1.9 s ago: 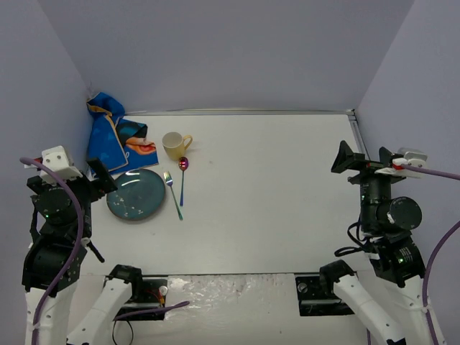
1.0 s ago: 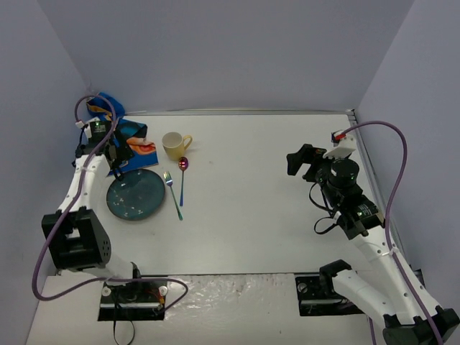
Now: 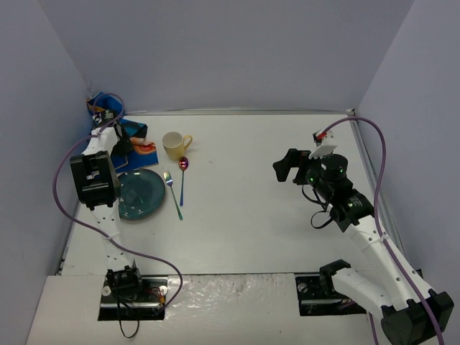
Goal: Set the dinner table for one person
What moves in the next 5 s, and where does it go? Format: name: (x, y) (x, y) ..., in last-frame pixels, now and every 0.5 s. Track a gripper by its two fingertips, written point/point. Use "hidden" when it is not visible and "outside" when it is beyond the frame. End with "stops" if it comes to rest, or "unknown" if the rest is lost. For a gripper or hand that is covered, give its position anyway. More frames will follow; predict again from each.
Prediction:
blue Mickey placemat: (119, 137) (117, 138) (112, 120) (116, 106) (139, 124) (194, 140) (233, 148) (234, 178) (231, 182) stops
robot's left gripper: (111, 162)/(126, 156) (115, 160)/(116, 160) (73, 88)/(74, 88) (64, 8)/(65, 8) outside (222, 26)/(222, 26) (239, 69)/(240, 69) (204, 161)/(205, 161) (192, 178)/(193, 178) (188, 179)/(190, 179) (186, 176)/(187, 176)
robot's right gripper: (274, 164)/(299, 163) (273, 164)/(298, 163) (273, 165)/(297, 163) (271, 167)/(295, 163) (277, 165)/(301, 161) (280, 162)/(305, 159) (282, 159)/(308, 158) (272, 173)/(294, 176) (264, 203)/(283, 206) (258, 210)/(271, 211) (251, 219)/(266, 218)

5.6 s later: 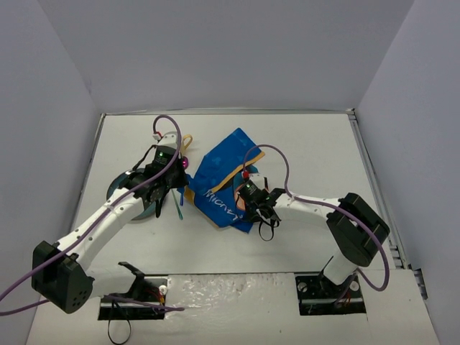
blue Mickey placemat: (226, 182) (250, 177) (257, 188) (257, 192) (255, 194) (255, 195) (257, 197) (259, 199) (256, 200) (253, 197) (261, 198)
robot's left gripper: (184, 176)/(185, 176) (193, 185)/(194, 185) (190, 207)/(215, 212) (241, 137)/(265, 146) (247, 155)/(267, 166) (248, 157)/(260, 165) (246, 154)/(249, 156) (223, 142)/(225, 142) (189, 180)/(198, 180) (200, 144)/(219, 145) (212, 155)/(231, 158)
robot's right gripper: (250, 218)/(254, 218) (298, 197)/(299, 197) (313, 199)/(315, 200) (309, 202)/(311, 203) (307, 203)/(308, 203) (306, 203)/(308, 203) (307, 203)/(308, 203) (318, 195)/(319, 196) (328, 196)/(329, 196) (326, 198)/(327, 199) (338, 185)/(349, 197)

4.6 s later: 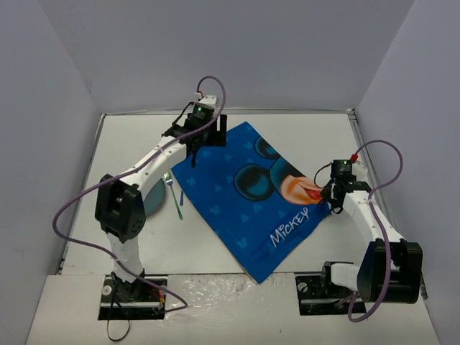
blue Mickey placemat: (253, 196) (262, 198) (264, 198) (266, 196) (268, 191) (270, 187) (272, 184) (274, 183) (276, 181) stops
robot's left gripper: (204, 140)/(223, 141) (212, 153)/(231, 156) (166, 139)/(195, 139) (124, 177)/(154, 173) (121, 178)/(151, 174) stops
robot's right gripper: (327, 198)/(328, 199) (336, 179)/(349, 192) (283, 156)/(302, 160) (276, 163)/(292, 163) (272, 149)/(287, 149) (275, 139)/(290, 139) (285, 146)/(301, 146) (286, 162)/(303, 165) (296, 152)/(311, 158) (300, 148)/(315, 155) (303, 159)/(320, 167)

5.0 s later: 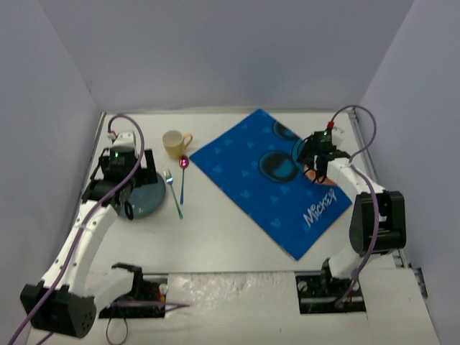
dark teal plate: (136, 194) (136, 194) (136, 194) (136, 194) (136, 194) (137, 192) (137, 190) (139, 188) (135, 180) (139, 152) (172, 153)
robot's left gripper: (121, 178)/(150, 174) (122, 178)/(151, 174) (123, 179)/(152, 174) (117, 187)/(144, 176) (118, 223)/(134, 201) (127, 225)/(136, 202) (128, 213)/(130, 204) (129, 208)/(129, 206) (123, 195)/(123, 194) (117, 163)/(118, 162) (170, 165)/(171, 163)
robot's right gripper: (304, 162)/(321, 171) (311, 193)/(325, 204) (318, 190)/(331, 203) (302, 158)/(322, 170) (275, 163)/(295, 167) (263, 173)/(284, 172) (262, 176)/(282, 175) (258, 178)/(277, 177) (256, 180)/(274, 179) (254, 173)/(271, 172) (243, 164)/(259, 168)

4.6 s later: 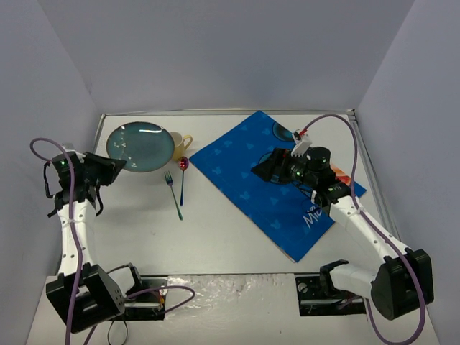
dark teal plate: (140, 147) (184, 155) (217, 161) (220, 162) (226, 166) (259, 162) (283, 161) (280, 166) (277, 172) stops
robot's left gripper: (124, 162)/(124, 161) (178, 165)/(179, 164) (193, 165)/(194, 164) (196, 166)/(197, 165) (194, 176)/(205, 167) (168, 168)/(190, 161) (132, 174)/(160, 170) (129, 176)/(157, 171) (128, 177)/(156, 172) (133, 171)/(160, 165) (142, 145)/(165, 138)
robot's right gripper: (252, 169)/(269, 170) (240, 164)/(256, 169) (234, 162)/(248, 168) (241, 165)/(243, 166) (247, 169)/(248, 170) (279, 170)/(280, 171) (300, 167)/(301, 169) (294, 171)/(295, 172) (292, 179)/(293, 180) (301, 180)/(315, 191) (304, 160)/(324, 170)

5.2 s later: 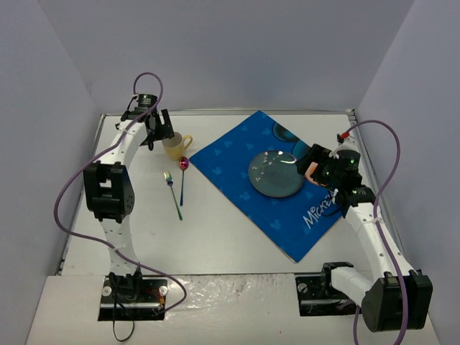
yellow mug: (175, 145) (174, 144) (186, 146) (202, 152) (203, 159) (204, 165) (205, 168) (206, 169) (227, 177) (317, 163) (354, 168)
robot's left gripper: (149, 144)/(169, 138) (162, 146)/(164, 146) (169, 135)/(171, 135) (188, 151)/(189, 152) (191, 160)/(193, 160) (193, 161)/(195, 162) (194, 162)/(196, 163) (196, 162)/(197, 163) (172, 153)/(199, 161) (132, 172)/(161, 171) (135, 181)/(164, 179)
robot's right gripper: (298, 162)/(320, 170) (296, 163)/(317, 170) (252, 161)/(275, 152) (219, 180)/(235, 160) (217, 179)/(228, 162) (218, 177)/(223, 169) (216, 179)/(222, 170) (216, 178)/(218, 176) (234, 187)/(236, 184) (311, 175)/(314, 175) (344, 180)/(348, 182)

